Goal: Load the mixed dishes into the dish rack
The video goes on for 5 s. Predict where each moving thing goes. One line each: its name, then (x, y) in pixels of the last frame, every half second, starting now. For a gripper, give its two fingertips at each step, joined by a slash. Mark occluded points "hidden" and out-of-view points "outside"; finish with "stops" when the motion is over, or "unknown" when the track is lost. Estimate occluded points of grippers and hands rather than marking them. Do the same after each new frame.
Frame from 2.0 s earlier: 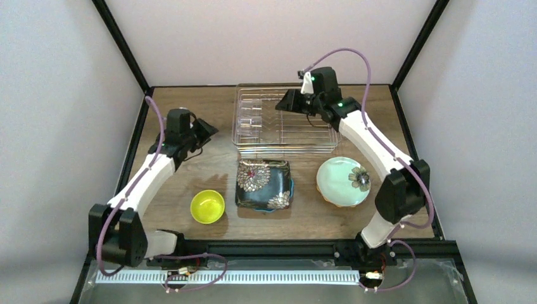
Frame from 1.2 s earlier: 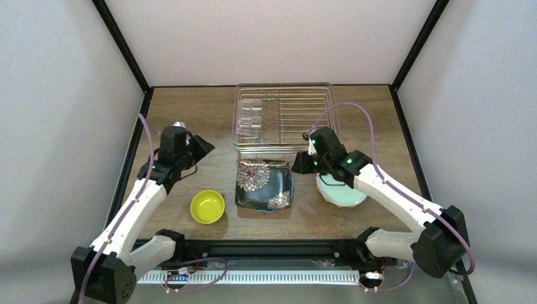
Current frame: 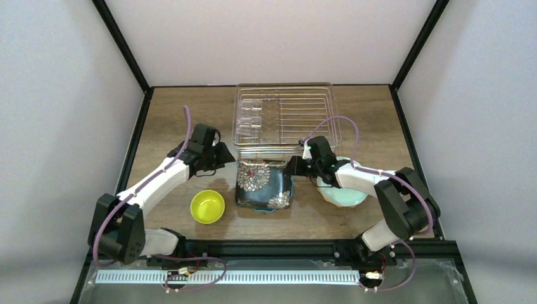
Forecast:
left gripper: (235, 160)/(232, 162) (241, 165)/(236, 169) (246, 173)/(240, 175) (248, 177)/(241, 178) (246, 178)/(240, 180) (245, 180)/(239, 182) (246, 183)/(241, 184) (248, 184)/(243, 185) stops

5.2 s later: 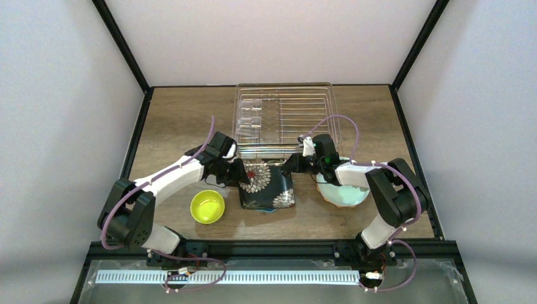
black floral square plate: (267, 184) (268, 182) (270, 179) (270, 180) (267, 178) (264, 174) (268, 172) (271, 169) (270, 164) (269, 159) (268, 156)
left gripper: (250, 183)/(247, 185) (254, 178)/(251, 179) (258, 170)/(255, 171) (255, 172)/(252, 174) (252, 170)/(249, 172) (250, 165)/(248, 167) (253, 161)/(251, 163) (257, 157)/(254, 159) (257, 151)/(254, 153) (257, 144)/(254, 146) (257, 131)/(252, 136)
right gripper: (280, 169)/(285, 173) (280, 169)/(285, 173) (279, 169)/(285, 173) (279, 168)/(285, 172) (278, 164)/(283, 168) (279, 160)/(284, 164) (281, 159)/(285, 162) (278, 159)/(282, 162) (280, 155)/(283, 158) (281, 152)/(284, 153) (281, 146)/(284, 148)

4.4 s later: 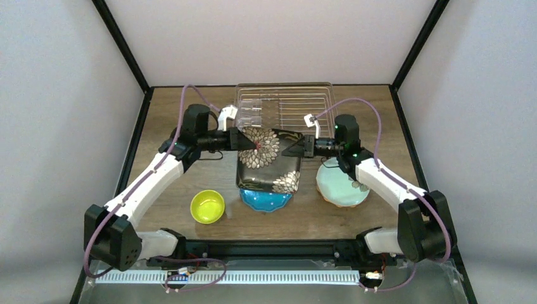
black floral square plate: (269, 160) (268, 156) (267, 153) (277, 129) (287, 105) (295, 97) (302, 93) (310, 90) (313, 85) (309, 89) (300, 100)
left gripper: (257, 146)/(254, 148) (257, 134)/(253, 138) (258, 121)/(251, 129) (250, 104)/(244, 111) (242, 87)/(236, 93) (239, 95)/(233, 102) (238, 110)/(231, 118) (236, 125)/(229, 134) (243, 142)/(235, 149) (245, 149)/(237, 155) (243, 149)/(235, 155)
right gripper: (281, 153)/(284, 155) (281, 147)/(284, 149) (281, 141)/(284, 144) (291, 120)/(294, 122) (302, 99)/(304, 101) (308, 92)/(310, 94) (313, 89)/(315, 91) (318, 86)/(320, 87) (320, 82)/(322, 83) (317, 85)/(319, 86) (310, 94)/(313, 95)

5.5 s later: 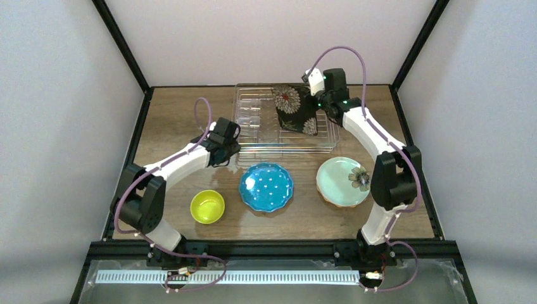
black floral square plate: (295, 109) (287, 118) (278, 127) (283, 115) (288, 104) (293, 100) (291, 103) (289, 105) stops
wire dish rack: (284, 120) (278, 123) (266, 129) stops
clear glass: (250, 106) (244, 106) (239, 107) stops
clear glass: (248, 125) (240, 124) (230, 125) stops
right gripper: (305, 102)/(307, 102) (294, 110)/(297, 111) (285, 119)/(288, 120) (291, 109)/(294, 109) (298, 100)/(301, 101) (305, 100)/(308, 101) (303, 104)/(306, 105) (302, 108)/(304, 108) stops

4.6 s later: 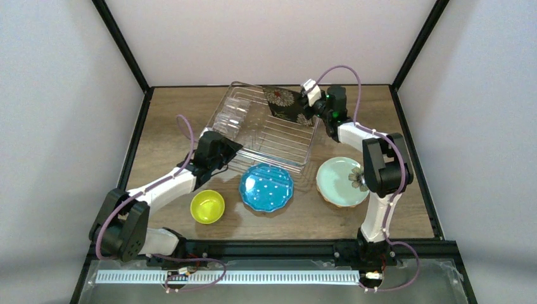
left gripper: (243, 146)/(234, 155) (243, 147)/(234, 156) (242, 147)/(233, 157) (240, 148)/(232, 157) (240, 149)/(232, 158) (241, 150)/(232, 159) (241, 150)/(232, 159) (240, 149)/(232, 159) (238, 147)/(230, 157) (239, 158)/(230, 165) (241, 166)/(232, 173)
right gripper: (300, 109)/(303, 110) (302, 111)/(304, 111) (303, 111)/(305, 111) (305, 108)/(307, 108) (307, 106)/(310, 105) (308, 107)/(313, 104) (309, 107)/(315, 102) (313, 101)/(317, 95) (319, 97)/(319, 88) (317, 133)/(317, 122) (308, 152)/(310, 151)

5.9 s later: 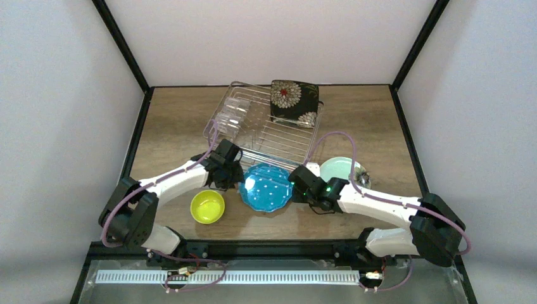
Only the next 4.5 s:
blue polka-dot plate: (266, 187) (266, 187) (266, 187) (266, 187) (266, 186) (268, 188) (269, 189) (272, 199) (275, 211) (277, 213)
left gripper: (244, 180)/(236, 185) (246, 183)/(237, 187) (247, 185)/(239, 188) (250, 185)/(241, 188) (250, 185)/(243, 188) (253, 187)/(246, 189) (255, 189)/(249, 191) (257, 193)/(251, 195) (261, 196)/(255, 198) (264, 199)/(259, 201)
right gripper: (289, 179)/(293, 199) (288, 189)/(292, 200) (286, 196)/(291, 201) (284, 195)/(289, 200) (282, 192)/(287, 196) (285, 194)/(289, 197) (288, 195)/(291, 198) (292, 204)/(295, 207) (297, 214)/(299, 216) (299, 214)/(301, 217)

